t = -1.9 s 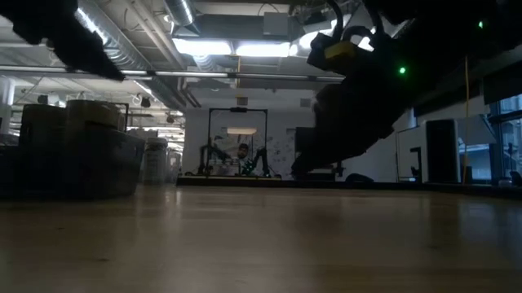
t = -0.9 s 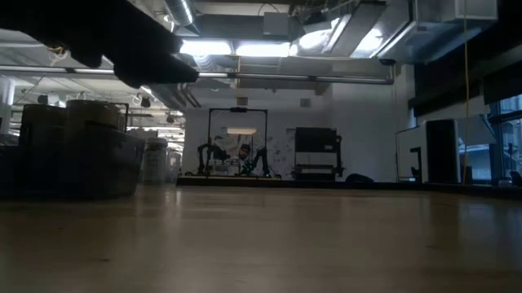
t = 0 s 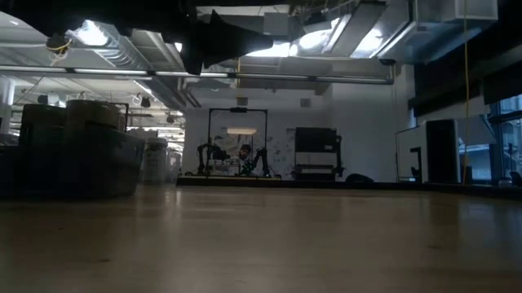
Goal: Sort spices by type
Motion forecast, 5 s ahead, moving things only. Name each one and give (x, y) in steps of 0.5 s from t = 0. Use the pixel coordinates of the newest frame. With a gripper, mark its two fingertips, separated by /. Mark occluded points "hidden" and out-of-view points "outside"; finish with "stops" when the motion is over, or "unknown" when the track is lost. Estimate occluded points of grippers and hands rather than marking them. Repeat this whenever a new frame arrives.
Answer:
spice jar with white lid and label: hidden hidden hidden hidden (499, 108) (409, 123) (368, 137) (345, 150) (325, 161) (316, 162) (311, 162)
robot's left gripper: (273, 42)/(286, 1) (274, 47)/(288, 7) (274, 46)/(288, 7) (274, 51)/(287, 11) (268, 70)/(281, 38) (249, 69)/(254, 42) (216, 98)/(215, 86) (225, 106)/(229, 98) (228, 108)/(235, 101) (235, 109)/(245, 103) (260, 110)/(274, 98)
robot's right gripper: outside outside outside outside outside (424, 107)/(404, 101) (365, 127)/(358, 127) (333, 138)/(333, 140) (331, 149)/(328, 150) (362, 135)/(351, 139) (375, 142)/(364, 144)

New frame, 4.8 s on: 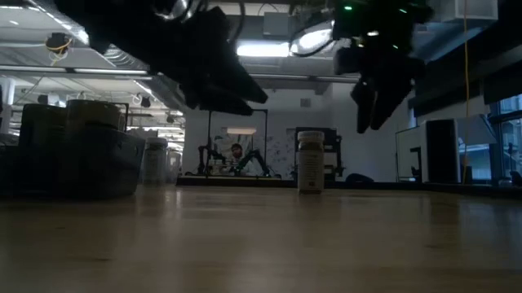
spice jar with white lid and label: (311, 162) (311, 162) (310, 162) (308, 162) (306, 162) (300, 139) (257, 101) (208, 96) (162, 96) (143, 110) (129, 128)
robot's left gripper: (251, 112)/(265, 101) (277, 105)/(289, 95) (307, 125)/(314, 120) (317, 141)/(322, 135) (316, 145)/(321, 139) (314, 134)/(317, 129) (270, 82)/(276, 80) (221, 81)/(230, 85) (179, 76)/(188, 81) (142, 94)/(155, 97) (134, 117)/(147, 120)
robot's right gripper: (374, 127)/(361, 132) (370, 168)/(363, 167) (368, 177)/(363, 174) (367, 177)/(361, 172) (367, 177)/(361, 172) (367, 177)/(361, 172) (366, 176)/(360, 171) (366, 176)/(360, 171) (366, 176)/(360, 171) (364, 174)/(358, 169) (363, 173)/(358, 168)

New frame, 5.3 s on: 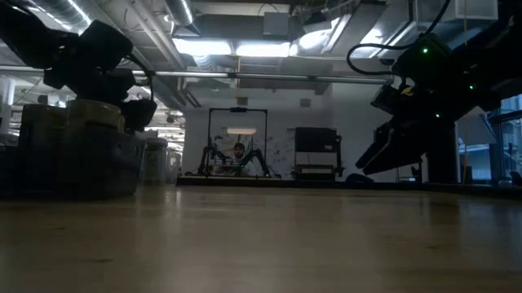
robot's left gripper: (128, 126)/(142, 128) (115, 137)/(132, 141) (123, 131)/(140, 134) (164, 104)/(174, 102) (184, 83)/(184, 83) (156, 73)/(156, 73) (144, 84)/(144, 84) (138, 84)/(138, 84) (134, 78)/(134, 78) stops
robot's right gripper: (363, 172)/(357, 167) (362, 171)/(357, 167) (362, 171)/(357, 167) (362, 170)/(357, 168) (351, 154)/(347, 154) (349, 136)/(347, 138) (354, 123)/(354, 124) (358, 114)/(358, 114) (362, 109)/(362, 109) (363, 107)/(363, 107) (377, 112)/(377, 112)

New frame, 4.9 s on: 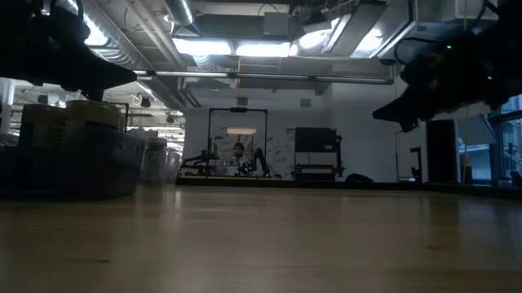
robot's right gripper: (372, 114)/(371, 114) (380, 120)/(380, 121) (388, 105)/(388, 106) (399, 91)/(399, 91) (401, 87)/(400, 87) (405, 82)/(405, 82) stops

